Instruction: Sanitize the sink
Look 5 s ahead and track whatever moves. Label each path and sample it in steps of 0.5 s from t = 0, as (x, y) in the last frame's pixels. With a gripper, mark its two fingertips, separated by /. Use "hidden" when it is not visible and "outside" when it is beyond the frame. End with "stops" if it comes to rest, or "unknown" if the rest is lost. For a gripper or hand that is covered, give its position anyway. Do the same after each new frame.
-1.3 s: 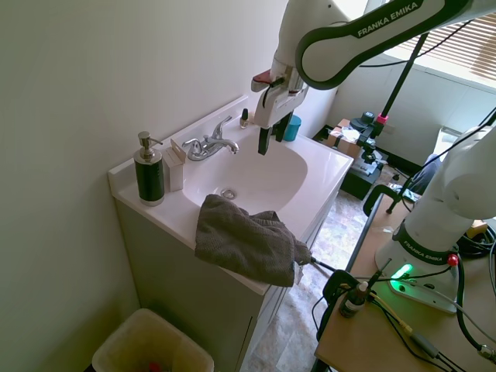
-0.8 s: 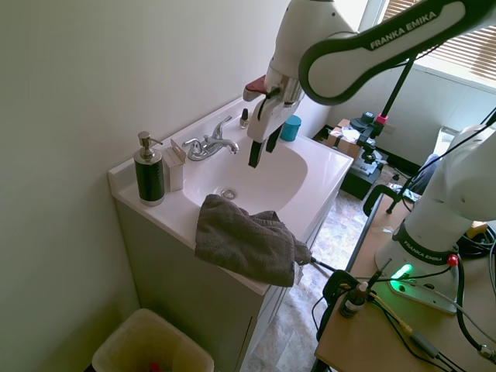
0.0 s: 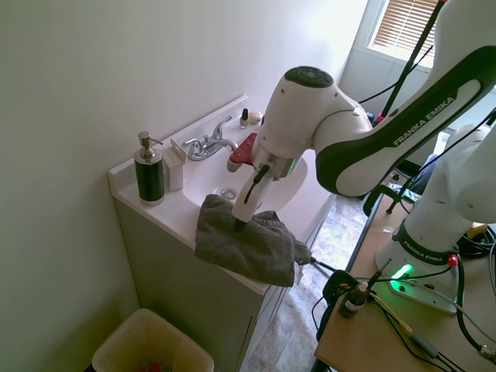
gray towel: (249, 243) (253, 242) (257, 240) (259, 234) (252, 222) (248, 217) (264, 204) (270, 182) (262, 181) (253, 181) (241, 195)
gripper: (256, 208)/(240, 231) (263, 223)/(248, 247) (264, 229)/(252, 250) (266, 224)/(257, 233) (253, 211)/(245, 213) (250, 215)/(243, 217) (268, 205)/(263, 209) (275, 183)/(272, 189) (269, 171)/(266, 176) (255, 180)/(251, 185) (246, 198)/(241, 202)

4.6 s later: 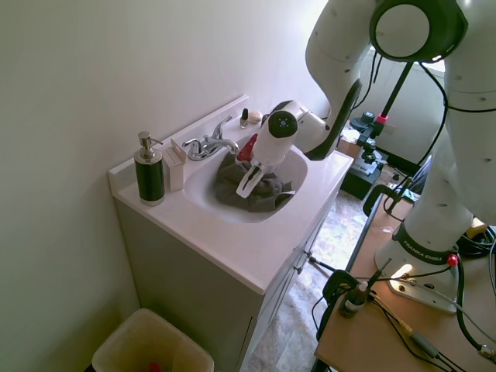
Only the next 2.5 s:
gray towel: (249, 184) (239, 198) (232, 207) (226, 207) (236, 219) (244, 228)
gripper: (253, 183)/(249, 188) (244, 200)/(239, 204) (234, 211)/(227, 214) (225, 212)/(217, 212) (240, 212)/(234, 213) (251, 224)/(247, 228)

